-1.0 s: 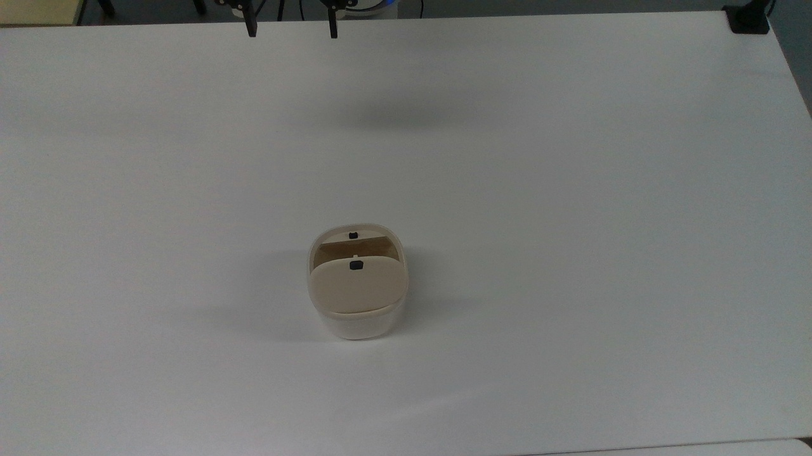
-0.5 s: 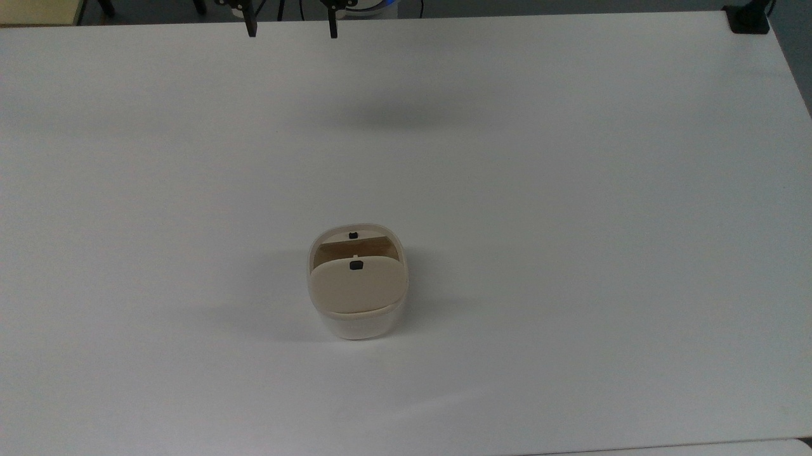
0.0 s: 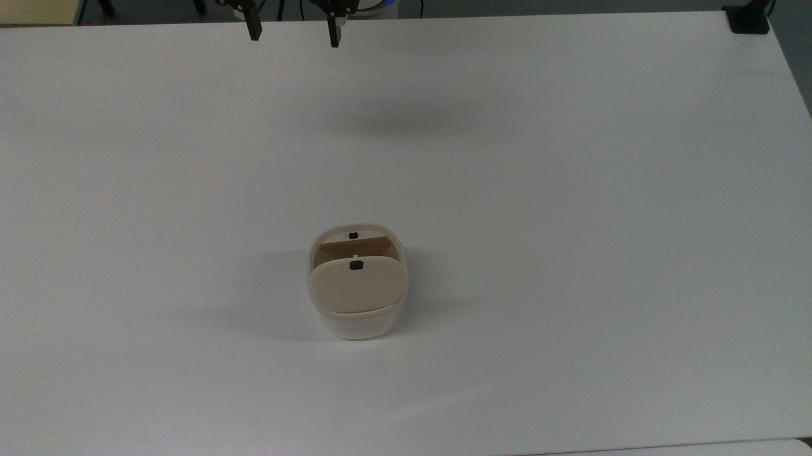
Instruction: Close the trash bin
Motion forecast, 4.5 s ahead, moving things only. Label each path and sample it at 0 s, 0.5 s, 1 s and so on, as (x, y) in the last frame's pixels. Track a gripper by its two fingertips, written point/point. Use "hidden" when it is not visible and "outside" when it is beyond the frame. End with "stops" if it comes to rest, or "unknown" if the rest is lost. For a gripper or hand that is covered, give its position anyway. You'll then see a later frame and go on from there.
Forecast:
beige trash bin lid: (359, 285) (359, 285) (359, 285) (359, 285) (359, 284) (358, 277) (358, 272) stops
gripper: (261, 40)/(333, 44) (259, 130)/(314, 155) (315, 233)/(331, 245) (363, 282)/(364, 282) (362, 287)/(362, 287) (358, 270)/(358, 270) (358, 256)/(359, 256) (359, 253)/(360, 253) (343, 228)/(348, 231) (298, 81)/(351, 103)

